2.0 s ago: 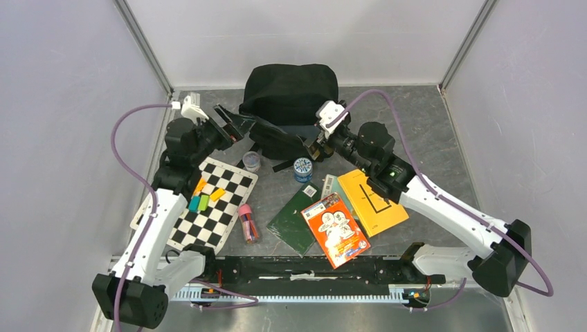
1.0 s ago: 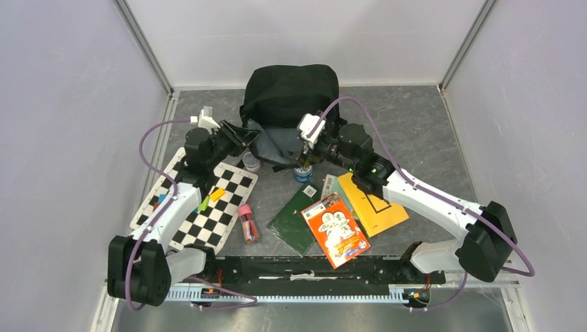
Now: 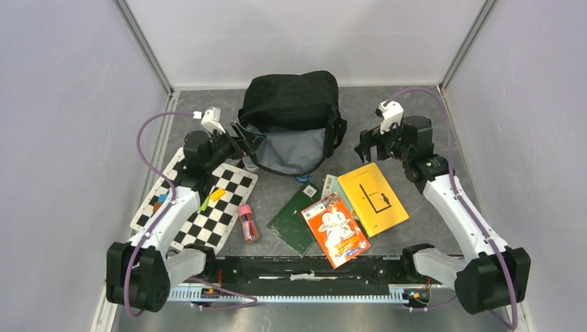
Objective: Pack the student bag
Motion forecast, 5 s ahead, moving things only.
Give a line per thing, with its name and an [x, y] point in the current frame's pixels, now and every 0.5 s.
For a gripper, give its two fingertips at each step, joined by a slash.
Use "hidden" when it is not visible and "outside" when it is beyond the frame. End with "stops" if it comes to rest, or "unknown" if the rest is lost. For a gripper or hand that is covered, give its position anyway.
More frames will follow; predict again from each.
yellow book: [372, 200] [372, 200] [369, 201] [365, 202] [372, 185] [408, 157] [407, 171] [395, 160] [364, 137] [327, 124] [296, 112]
robot's left gripper: [248, 139]/[264, 136] [228, 127]/[252, 130] [232, 117]/[255, 127] [239, 109]/[260, 120] [251, 109]/[252, 110] [257, 114]/[257, 114] stops
robot's right gripper: [357, 148]/[379, 137] [384, 166]/[406, 168] [370, 185]/[388, 188] [372, 191]/[378, 192] [377, 175]/[377, 175] [416, 143]/[416, 143] [411, 158]/[411, 158] [405, 164]/[405, 164] [371, 113]/[373, 112] [334, 108]/[335, 106] [313, 114]/[314, 111]

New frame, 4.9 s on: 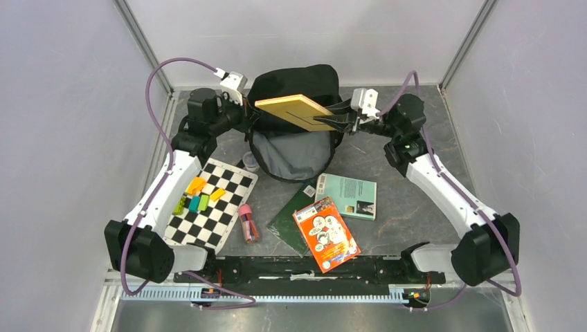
black backpack: [293, 122] [294, 121] [294, 120] [294, 120] [294, 120] [300, 136] stops
yellow book: [296, 113] [296, 111] [296, 115] [294, 125] hidden [298, 138] stops
robot's left gripper: [261, 113]/[261, 113] [257, 112]/[257, 112] [257, 111]/[257, 111] [258, 111]/[258, 111] [258, 111]/[258, 111] [262, 111]/[262, 111] [266, 111]/[266, 111] [267, 105]/[267, 105] [260, 91]/[260, 91] [259, 94]/[259, 94] [260, 97]/[260, 97]
robot's right gripper: [315, 114]/[315, 111] [313, 112]/[313, 110] [304, 117]/[304, 115] [295, 120]/[295, 108] [290, 121]/[295, 99] [310, 156]/[324, 134] [310, 166]/[321, 144] [302, 198]/[308, 176] [310, 216]/[309, 191] [326, 215]/[336, 196] [337, 232]/[351, 222]

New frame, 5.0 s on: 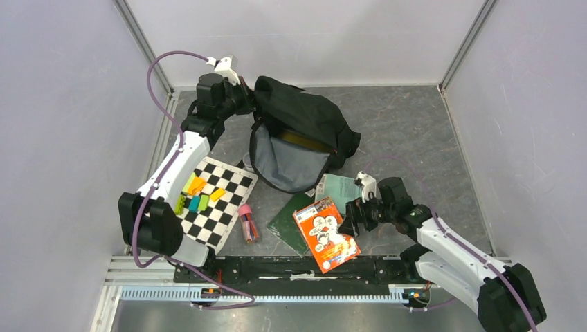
black backpack: [300, 135] [300, 135] [300, 134] [300, 129] [299, 135] [299, 133] [298, 130] [301, 129] [305, 120] [306, 110] [306, 116]
orange comic book: [327, 235] [327, 234] [325, 222] [314, 178] [281, 151] [284, 120] [282, 116] [293, 127] hidden [299, 119] [303, 124]
robot's left gripper: [260, 97]/[260, 97] [260, 98]/[260, 98] [261, 98]/[261, 98] [260, 99]/[260, 99] [261, 100]/[261, 100] [261, 100]/[261, 100] [256, 98]/[256, 98] [261, 99]/[261, 99] [265, 95]/[265, 95] [269, 87]/[269, 87] [255, 109]/[277, 111]
robot's right gripper: [338, 230]/[353, 221] [332, 235]/[341, 226] [337, 220]/[338, 220] [327, 176]/[329, 173] [299, 151]/[300, 146] [305, 124]/[307, 120] [305, 115]/[306, 110] [316, 128]/[317, 124] [309, 110]/[309, 106] [304, 108]/[309, 86] [298, 112]/[306, 87]

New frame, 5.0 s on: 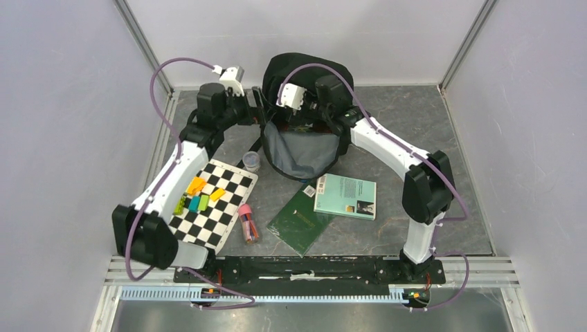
black backpack: [306, 116] [306, 123] [306, 131] [306, 132] stops
yellow book: [305, 127] [304, 133] [303, 140] stops
orange comic book: [303, 124] [302, 128] [302, 132] stops
teal paperback book: [346, 196] [346, 196] [346, 196] [346, 196] [346, 196] [346, 196] [340, 198] [334, 201] stops
robot's left gripper: [254, 108]/[276, 109] [260, 84]/[283, 93] [275, 90]/[285, 95] [281, 93]/[281, 93] [274, 94]/[274, 94] [273, 96]/[273, 96] stops
robot's right gripper: [298, 111]/[306, 87] [291, 134]/[298, 108] [294, 171]/[298, 147] [303, 204]/[304, 177] [342, 168]/[360, 151] [371, 192]/[390, 195] [360, 197]/[372, 197] [354, 201]/[371, 201] [350, 185]/[365, 178] [344, 201]/[354, 195] [340, 206]/[349, 203]

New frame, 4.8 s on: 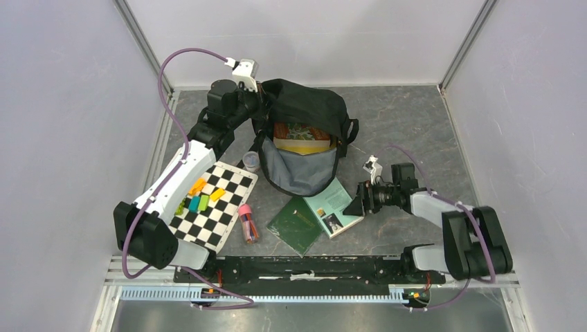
black backpack: [303, 135] [303, 135] [303, 135] [303, 134] [304, 134] [304, 134] [304, 134] [302, 134] [302, 138] [303, 146] [304, 154]
teal paperback book: [333, 206] [339, 198] [345, 190] [357, 181] [372, 171] [367, 171] [360, 172] [360, 168] [377, 143] [359, 108] [324, 77]
robot's left gripper: [273, 99]/[273, 99] [273, 99]/[273, 99] [272, 99]/[273, 99] [272, 99]/[272, 99] [270, 99]/[270, 99] [270, 100]/[270, 100] [270, 100]/[270, 100] [266, 99]/[270, 100] [255, 104]/[279, 111] [257, 122]/[277, 137] [269, 103]/[282, 113]
robot's right gripper: [343, 212]/[352, 208] [340, 206]/[346, 204] [351, 206]/[352, 206] [392, 160]/[393, 160] [382, 172]/[384, 171] [365, 177]/[377, 174] [361, 180]/[381, 179] [365, 170]/[366, 170] [388, 151]/[388, 151] [399, 92]/[401, 92] [343, 85]/[345, 84]

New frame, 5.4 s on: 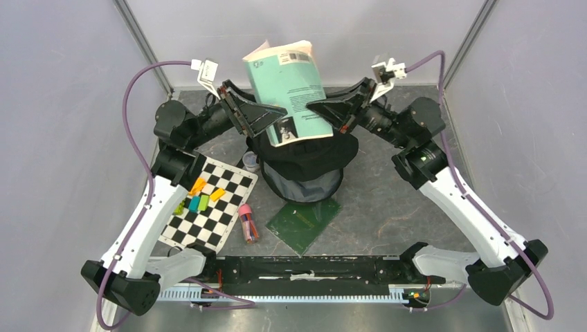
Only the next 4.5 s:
black backpack: [304, 156] [305, 157] [305, 158] [306, 158] [305, 153] [304, 146] [302, 137] stops
teal paperback book: [288, 94] [278, 120] [280, 126] [323, 111] [340, 113] [348, 120] [337, 130] [311, 138] [296, 143] [290, 140]
robot's left gripper: [280, 102]/[287, 109] [280, 126]/[281, 129] [282, 134]/[282, 138] [269, 136]/[287, 155] [299, 167]/[315, 193] [307, 157]/[307, 157] [300, 90]/[300, 90] stops
robot's right gripper: [310, 100]/[311, 98] [295, 116]/[309, 94] [283, 134]/[282, 124] [311, 108]/[315, 105] [363, 110]/[369, 108] [375, 129]/[381, 126] [343, 140]/[347, 135] [310, 139]/[313, 133] [311, 138]/[312, 133] [303, 133]/[303, 128]

